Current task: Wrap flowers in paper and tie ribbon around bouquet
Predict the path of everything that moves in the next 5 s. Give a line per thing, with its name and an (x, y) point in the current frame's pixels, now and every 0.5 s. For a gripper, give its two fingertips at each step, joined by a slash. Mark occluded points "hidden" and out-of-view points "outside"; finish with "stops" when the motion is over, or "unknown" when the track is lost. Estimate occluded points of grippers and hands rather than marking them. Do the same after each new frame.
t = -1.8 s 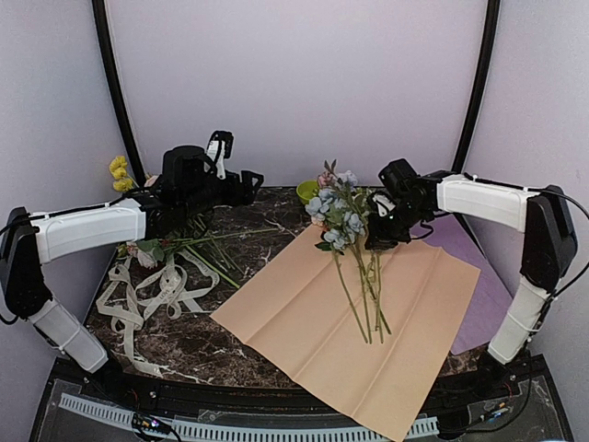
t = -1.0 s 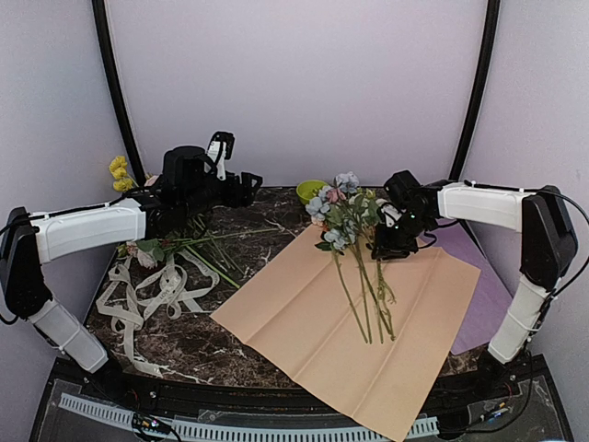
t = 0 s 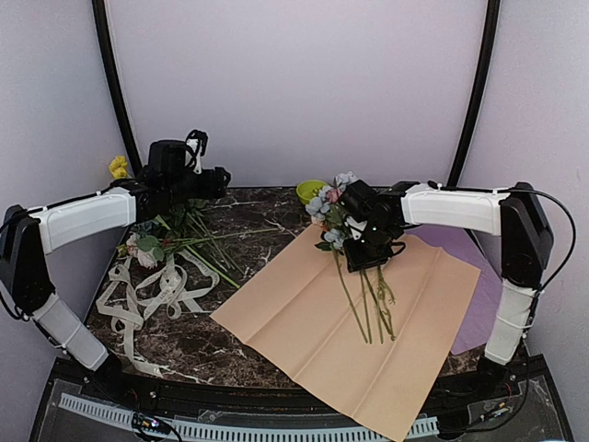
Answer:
yellow flower stem: (161, 216) (161, 216) (161, 216) (161, 216) (161, 216) (153, 193) (140, 151) (127, 108) (172, 103) (250, 139) (279, 161)
robot's left gripper: (206, 176)/(232, 178) (167, 201)/(187, 196) (181, 225)/(193, 221) (138, 205)/(158, 196) (129, 195)/(147, 185) (133, 182)/(134, 181) (126, 115)/(127, 116) (118, 82)/(120, 82) (153, 53)/(154, 53) (267, 116)/(267, 115) (279, 127)/(280, 127)
robot's right gripper: (349, 270)/(364, 266) (350, 271)/(364, 267) (350, 272)/(364, 267) (350, 273)/(364, 268) (350, 275)/(364, 270) (350, 274)/(364, 268) (349, 272)/(363, 267) (344, 268)/(358, 263) (316, 213)/(331, 210) (280, 184)/(297, 179) (274, 197)/(283, 195)

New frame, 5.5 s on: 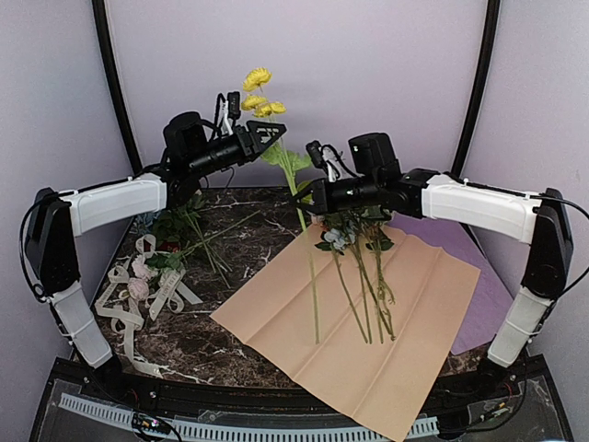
yellow flower stem: (288, 170) (351, 201) (364, 225) (371, 234) stops
peach and green wrapping paper: (354, 315) (354, 315) (354, 315) (354, 314) (352, 311) (349, 309) (349, 309) (349, 309) (349, 309) (349, 305) (348, 300)
robot's left gripper: (278, 136)/(285, 130) (267, 206)/(281, 208) (272, 270)/(285, 279) (268, 272)/(281, 283) (261, 257)/(275, 270) (303, 276)/(306, 303) (326, 381)/(300, 409) (356, 406)/(324, 427) (363, 401)/(344, 417) (360, 399)/(356, 404) (363, 384)/(363, 384)
robot's right gripper: (292, 202)/(293, 202) (380, 227)/(382, 228) (367, 243)/(375, 245) (382, 232)/(401, 233) (385, 260)/(402, 259) (380, 295)/(395, 294) (373, 300)/(387, 298) (371, 302)/(385, 300) (371, 302)/(385, 299) (371, 302)/(384, 300) (374, 306)/(388, 303)

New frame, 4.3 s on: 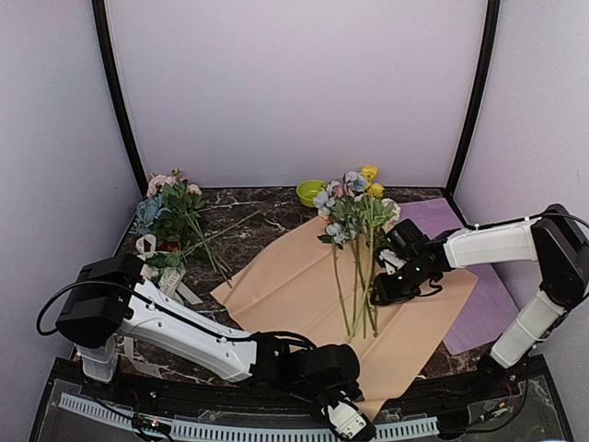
peach and green wrapping paper: (349, 308) (348, 302) (348, 297) stops
robot's left gripper: (363, 400)/(350, 412) (360, 396)/(360, 397) (365, 358)/(364, 359) (368, 359)/(367, 359) (365, 367)/(365, 367) (364, 349)/(364, 350) (362, 333)/(362, 333) (361, 333)/(361, 333) (361, 329)/(360, 332) (343, 314)/(339, 337) (306, 343)/(309, 365)
robot's right gripper: (371, 301)/(385, 299) (371, 303)/(384, 301) (376, 299)/(392, 296) (365, 318)/(373, 319) (361, 359)/(363, 358) (371, 298)/(383, 298) (383, 314)/(397, 312) (381, 331)/(391, 330) (386, 330)/(386, 330) (396, 317)/(397, 317) (397, 316)/(398, 316)

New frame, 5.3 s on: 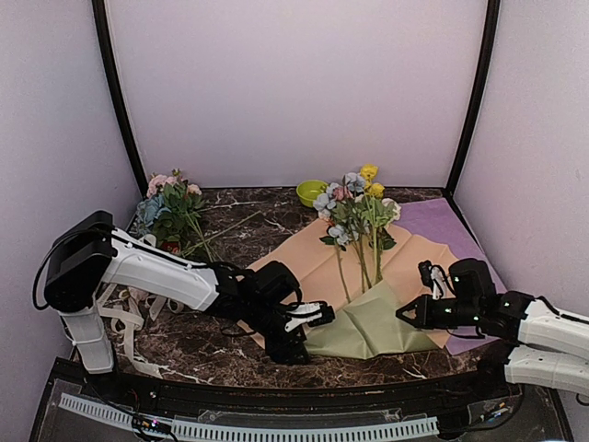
robot's left gripper: (305, 341)/(309, 362) (307, 332)/(315, 356) (300, 345)/(305, 361) (283, 332)/(289, 357) (284, 326)/(289, 355) (300, 337)/(304, 362) (304, 356)/(304, 356) (289, 351)/(289, 352) (284, 354)/(284, 355) (281, 347)/(281, 347) (282, 347)/(282, 347)
robot's right gripper: (398, 312)/(398, 313) (399, 314)/(399, 314) (401, 308)/(401, 308) (398, 313)/(398, 313) (391, 305)/(391, 305) (393, 299)/(393, 299) (395, 295)/(395, 295) (392, 294)/(398, 297) (390, 293)/(398, 297) (393, 292)/(403, 297) (394, 304)/(409, 312)

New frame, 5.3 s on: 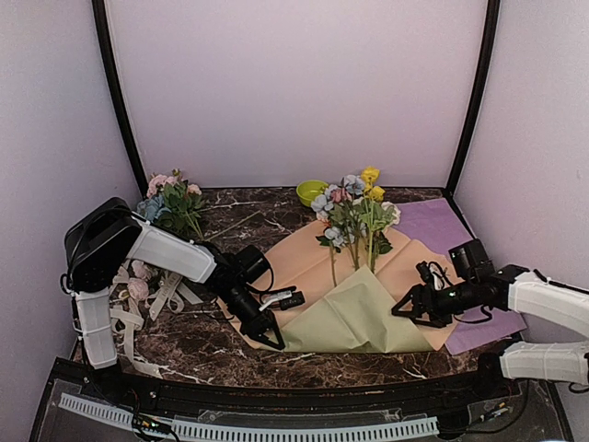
robot's left gripper: (282, 347)/(282, 347) (282, 347)/(282, 347) (282, 348)/(282, 348) (281, 356)/(281, 357) (288, 308)/(290, 324) (312, 332)/(315, 346) (303, 342)/(306, 356) (303, 342)/(307, 356) (302, 342)/(307, 356) (298, 342)/(304, 355) (329, 333)/(331, 339)
robot's right gripper: (393, 311)/(410, 319) (398, 319)/(412, 328) (407, 329)/(407, 329) (410, 328)/(410, 328) (408, 330)/(408, 330) (406, 328)/(407, 328) (408, 325)/(411, 326) (408, 278)/(420, 279) (360, 330)/(361, 330) (357, 347)/(357, 348) (360, 344)/(361, 344)

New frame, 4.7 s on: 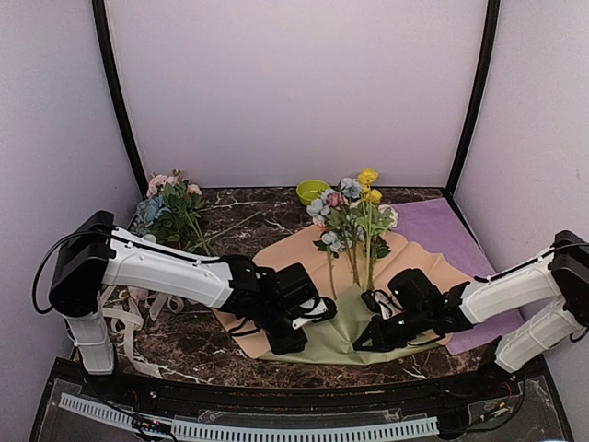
robot's left gripper: (296, 337)/(302, 351) (336, 341)/(338, 346) (323, 353)/(324, 357) (288, 359)/(290, 363) (261, 360)/(263, 363) (313, 341)/(315, 344) (312, 359)/(314, 363) (311, 362)/(312, 364) (310, 362)/(311, 365) stops
robot's right gripper: (356, 347)/(356, 347) (361, 344)/(362, 344) (362, 345)/(362, 345) (364, 345)/(364, 345) (364, 344)/(365, 345) (365, 344)/(365, 344) (365, 343)/(365, 343) (334, 341)/(335, 341) (348, 359)/(349, 359) (389, 353)/(389, 354) (412, 354)/(412, 354)

